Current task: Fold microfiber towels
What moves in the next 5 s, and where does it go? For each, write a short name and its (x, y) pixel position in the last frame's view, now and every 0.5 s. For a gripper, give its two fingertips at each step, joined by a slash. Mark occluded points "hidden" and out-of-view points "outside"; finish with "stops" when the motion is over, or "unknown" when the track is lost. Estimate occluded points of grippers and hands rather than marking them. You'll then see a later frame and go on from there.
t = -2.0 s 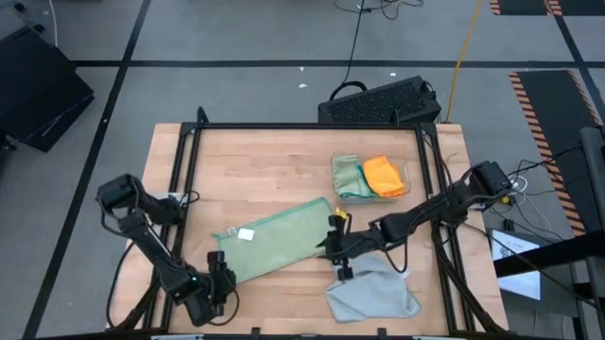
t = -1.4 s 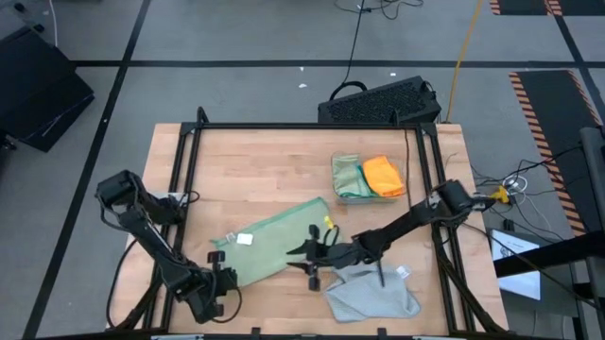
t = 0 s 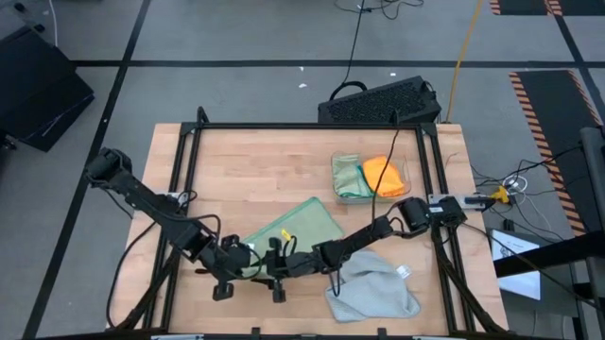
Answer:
light green microfiber towel: (287, 240) (288, 240) (288, 241) (289, 241) (290, 241) (288, 246) (278, 227) (279, 174) (289, 211) (299, 248) (298, 251)
robot's left gripper: (243, 277)/(242, 278) (247, 275)/(247, 276) (243, 264)/(241, 276) (235, 250)/(232, 268) (235, 253)/(234, 259) (239, 280)/(239, 280) (254, 241)/(254, 241) (241, 158)/(241, 158) (254, 222)/(254, 223) (274, 293)/(273, 294) (281, 270)/(281, 270)
robot's right gripper: (251, 280)/(251, 267) (250, 279)/(250, 272) (257, 273)/(257, 272) (262, 267)/(262, 266) (261, 263)/(261, 263) (274, 269)/(274, 269) (288, 233)/(287, 232) (289, 148)/(289, 148) (301, 225)/(301, 225) (318, 272)/(318, 272) (321, 260)/(321, 260)

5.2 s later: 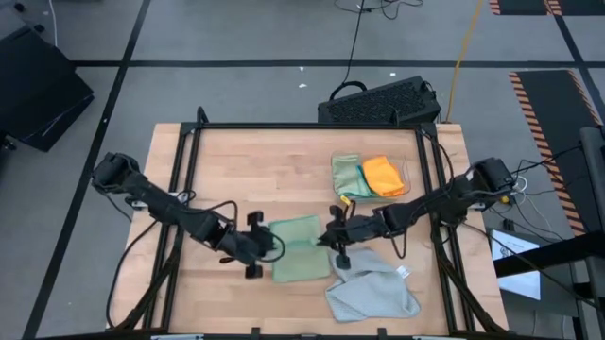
robot's left gripper: (275, 250)/(275, 250) (274, 234)/(274, 234) (270, 222)/(271, 228) (287, 220)/(289, 231) (281, 220)/(282, 224) (276, 228)/(277, 232) (277, 253)/(277, 259) (275, 254)/(273, 269) (277, 255)/(277, 256) stops
robot's right gripper: (316, 244)/(316, 244) (313, 232)/(313, 232) (312, 223)/(314, 213) (312, 230)/(313, 219) (313, 252)/(313, 242) (309, 256)/(309, 250) (317, 267)/(316, 257) (322, 276)/(320, 264) (321, 271)/(321, 257) (318, 274)/(318, 255) (319, 273)/(317, 261)

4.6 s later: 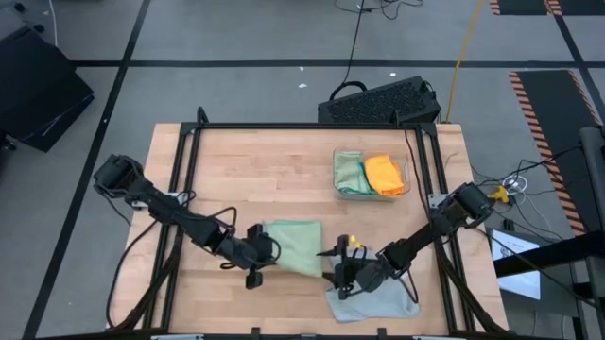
light green microfiber towel: (293, 246) (294, 246) (295, 246) (296, 248) (296, 248) (293, 252) (291, 260) (291, 262) (290, 254) (291, 279) (287, 291)
robot's left gripper: (276, 262)/(276, 262) (276, 257)/(276, 258) (277, 255)/(278, 255) (279, 257)/(279, 258) (278, 257)/(278, 258) (279, 258)/(279, 259) (274, 266)/(274, 267) (273, 273)/(273, 273) (269, 274)/(269, 275) (271, 294)/(271, 294) (265, 283)/(265, 283)
robot's right gripper: (317, 272)/(317, 255) (319, 274)/(317, 259) (317, 283)/(315, 262) (314, 279)/(313, 267) (317, 285)/(317, 263) (307, 274)/(310, 261) (304, 279)/(304, 278) (308, 275)/(308, 274) (309, 276)/(309, 275) (315, 282)/(315, 281) (310, 273)/(310, 272)

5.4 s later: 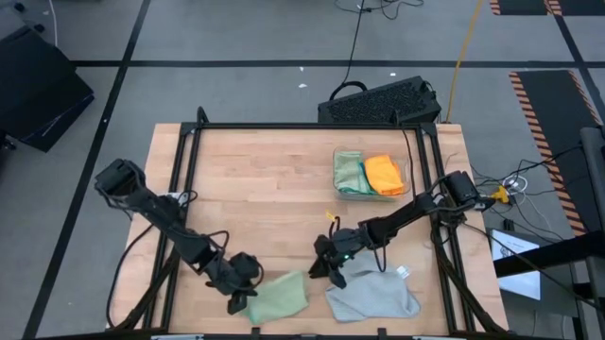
robot's left gripper: (255, 294)/(255, 295) (256, 295)/(256, 301) (257, 298)/(257, 308) (254, 309)/(254, 310) (255, 308)/(255, 309) (256, 309)/(256, 309) (259, 302)/(258, 310) (261, 269)/(262, 282) (274, 281)/(277, 294) (270, 294)/(270, 295) (270, 290)/(272, 295)
robot's right gripper: (310, 277)/(309, 273) (306, 273)/(305, 268) (306, 288)/(304, 276) (308, 306)/(300, 288) (301, 312)/(293, 292) (299, 305)/(295, 293) (297, 300)/(297, 299) (300, 292)/(300, 292) (293, 286)/(292, 285) (297, 283)/(295, 272) (299, 284)/(295, 269)

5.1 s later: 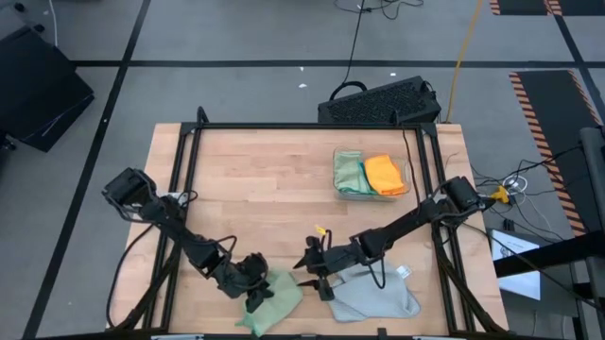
light green microfiber towel: (271, 302) (271, 302) (269, 303) (283, 290) (310, 234) (326, 179) (325, 168) (324, 160) (325, 160) (322, 158) (318, 168)
robot's left gripper: (271, 289)/(273, 296) (274, 291)/(274, 292) (274, 297)/(274, 297) (264, 277)/(265, 291) (258, 228)/(261, 242) (276, 197)/(281, 212) (304, 196)/(308, 210) (309, 164)/(316, 175) (308, 153)/(315, 165) (313, 153)/(315, 166) (317, 159)/(318, 168)
robot's right gripper: (297, 284)/(294, 268) (289, 297)/(283, 278) (283, 303)/(280, 296) (293, 291)/(293, 290) (324, 221)/(324, 221) (347, 165)/(347, 165) (332, 158)/(332, 158) (335, 155)/(335, 155) (333, 165)/(333, 164) (326, 175)/(326, 175) (322, 178)/(322, 178)

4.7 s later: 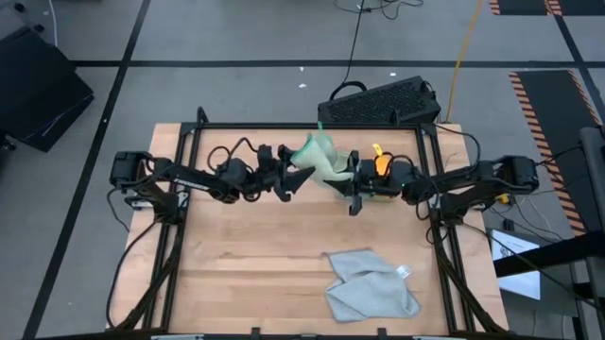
light green microfiber towel: (320, 158) (317, 174) (313, 191) (314, 193) (314, 196) (315, 197) (315, 191) stops
robot's left gripper: (314, 152)/(315, 168) (317, 165)/(318, 167) (313, 187)/(313, 188) (310, 200)/(310, 201) (309, 205)/(309, 206) (312, 184)/(313, 185) (311, 182)/(312, 184) (311, 179)/(312, 180) (311, 177)/(311, 178) (313, 186)/(313, 188) (312, 177)/(313, 180)
robot's right gripper: (323, 177)/(323, 177) (322, 181)/(322, 177) (343, 195)/(344, 176) (331, 223)/(322, 198) (326, 219)/(318, 193) (320, 222)/(312, 200) (314, 199)/(314, 186) (314, 194)/(314, 189) (314, 196)/(315, 179) (313, 194)/(313, 182) (316, 195)/(315, 194)

